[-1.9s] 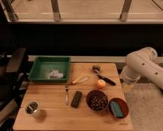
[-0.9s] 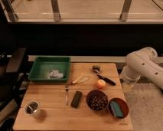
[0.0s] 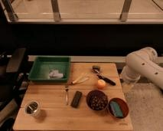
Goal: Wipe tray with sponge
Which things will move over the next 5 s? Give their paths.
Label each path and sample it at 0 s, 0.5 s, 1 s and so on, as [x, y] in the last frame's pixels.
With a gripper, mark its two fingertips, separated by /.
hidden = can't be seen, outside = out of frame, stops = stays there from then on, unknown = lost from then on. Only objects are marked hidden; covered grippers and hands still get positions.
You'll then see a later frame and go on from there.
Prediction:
robot's right gripper: [125, 93]/[121, 78] [125, 93]/[121, 78] [126, 94]/[122, 79] [126, 102]/[127, 88] [123, 103]/[126, 90] [122, 104]/[128, 94] [122, 105]/[130, 96] [120, 111]/[129, 102] [119, 115]/[127, 106] [115, 118]/[123, 109] [113, 117]/[121, 109]

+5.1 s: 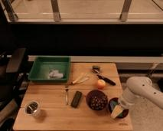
blue-green sponge: [116, 109] [115, 108] [114, 108] [115, 104] [117, 102] [116, 91] [101, 82] [89, 81] [89, 81] [83, 73] [69, 67]
robot's right gripper: [113, 117]/[120, 109] [113, 115]/[119, 109] [116, 112]/[116, 111] [119, 108]/[119, 107] [122, 104]/[122, 103] [123, 93]/[124, 92] [110, 81]/[110, 80] [97, 81]/[97, 80] [97, 81]/[97, 80] [91, 74]/[91, 73] [75, 65]/[75, 64]

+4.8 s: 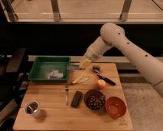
blue-green sponge: [75, 67] [60, 66] [57, 65] [56, 62] [54, 61] [47, 60] [44, 59] [45, 61] [46, 63] [44, 66] [41, 70]
robot's right gripper: [82, 67]/[82, 66] [65, 64]/[65, 63] [65, 64]/[65, 63] [63, 62]/[63, 61] [61, 60]/[61, 59] [51, 58]/[51, 57] [50, 58]/[50, 57] [49, 58]/[48, 58] [51, 61]/[51, 60] [50, 63]/[50, 63] [47, 67]/[46, 67]

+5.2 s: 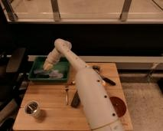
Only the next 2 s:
blue-green sponge: [41, 71] [42, 71] [43, 71] [46, 71] [48, 71]
robot's right gripper: [46, 68]/[46, 68] [47, 68]/[47, 68] [48, 68]/[48, 67] [51, 69]/[51, 68] [53, 68]/[53, 67]

